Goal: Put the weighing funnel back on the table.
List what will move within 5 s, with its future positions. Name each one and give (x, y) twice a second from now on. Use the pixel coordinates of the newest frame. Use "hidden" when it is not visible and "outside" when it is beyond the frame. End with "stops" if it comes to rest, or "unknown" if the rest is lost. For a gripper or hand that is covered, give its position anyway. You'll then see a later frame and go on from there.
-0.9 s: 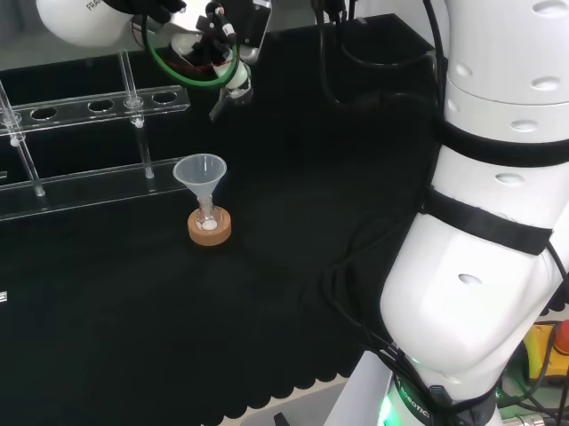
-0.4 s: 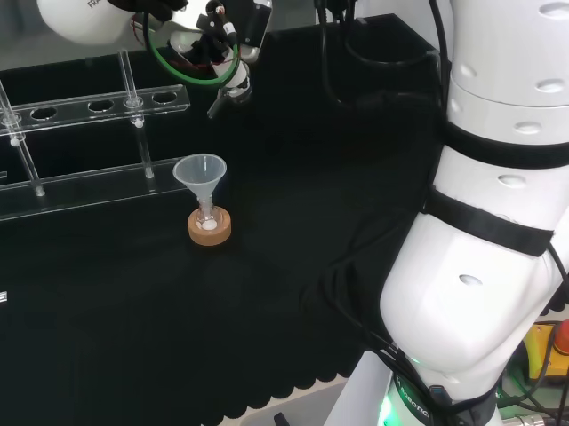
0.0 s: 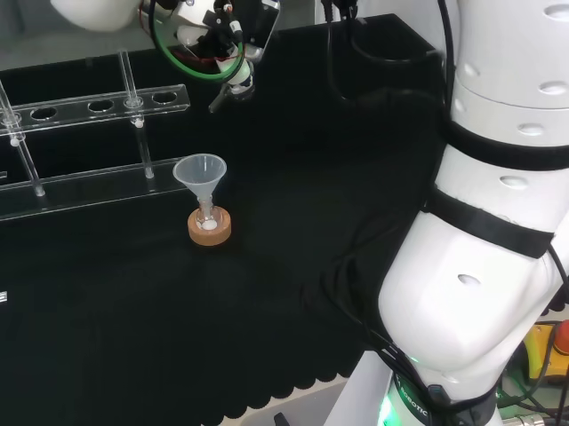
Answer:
glass weighing funnel: (233, 94) (236, 88) (244, 80) (251, 74) (259, 75) (273, 83) (291, 95) (301, 103) (304, 116) (304, 130) (303, 141)
robot's hand: (246, 74) (253, 71) (261, 64) (271, 66) (283, 68) (292, 83) (311, 95) (318, 106) (318, 119) (319, 131) (316, 148)

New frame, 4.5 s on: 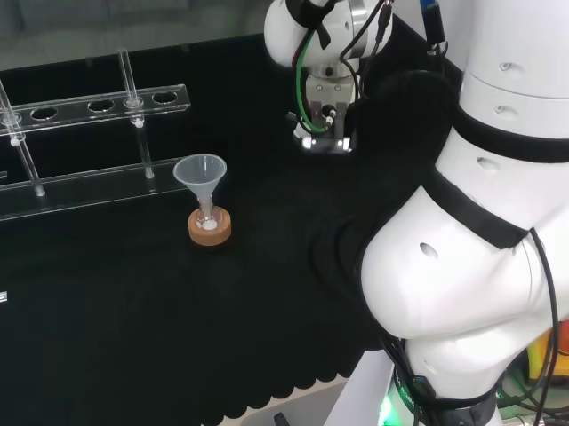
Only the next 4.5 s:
glass weighing funnel: (304, 130) (303, 141) (302, 152) (301, 163) stops
robot's hand: (319, 131) (316, 148) (312, 164) (312, 171) (313, 173) (304, 173) (298, 174) (300, 165) (299, 141) (301, 136)

